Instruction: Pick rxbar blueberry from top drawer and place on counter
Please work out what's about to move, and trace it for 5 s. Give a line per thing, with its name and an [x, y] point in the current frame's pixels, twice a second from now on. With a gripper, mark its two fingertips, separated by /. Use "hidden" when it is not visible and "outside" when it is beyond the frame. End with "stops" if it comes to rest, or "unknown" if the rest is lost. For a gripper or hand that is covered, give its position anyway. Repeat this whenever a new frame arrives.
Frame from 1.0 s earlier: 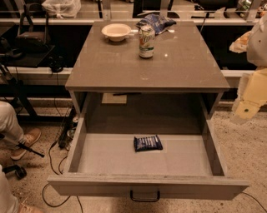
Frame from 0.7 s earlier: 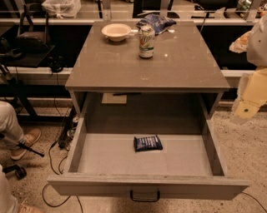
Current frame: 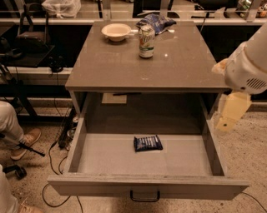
dark blue rxbar blueberry: [148, 144] [148, 144] [148, 144] [148, 144] [148, 144] [148, 144] [148, 144] [148, 144] [148, 144] [153, 141] [157, 138]
robot gripper with yellow fingers: [219, 133]/[212, 70] [199, 145]/[195, 92] [191, 148]/[189, 99] [173, 152]/[171, 106] [159, 154]/[157, 111] [147, 159]/[144, 118] [141, 163]/[139, 124] [144, 164]/[142, 127] [145, 163]/[146, 131] [149, 155]/[149, 131] [153, 147]/[152, 130]

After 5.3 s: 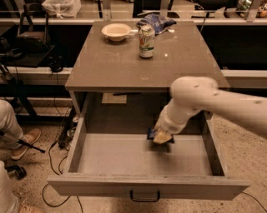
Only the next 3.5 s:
dark blue rxbar blueberry: [161, 136] [185, 118] [194, 110] [196, 99] [194, 78] [185, 64] [179, 57] [175, 66]
robot gripper with yellow fingers: [156, 142]/[154, 130] [179, 125]/[180, 111] [187, 117]/[189, 103] [189, 106]/[190, 91] [187, 85]/[188, 69] [179, 70]/[179, 55] [173, 64]/[174, 50] [171, 71]/[172, 50]

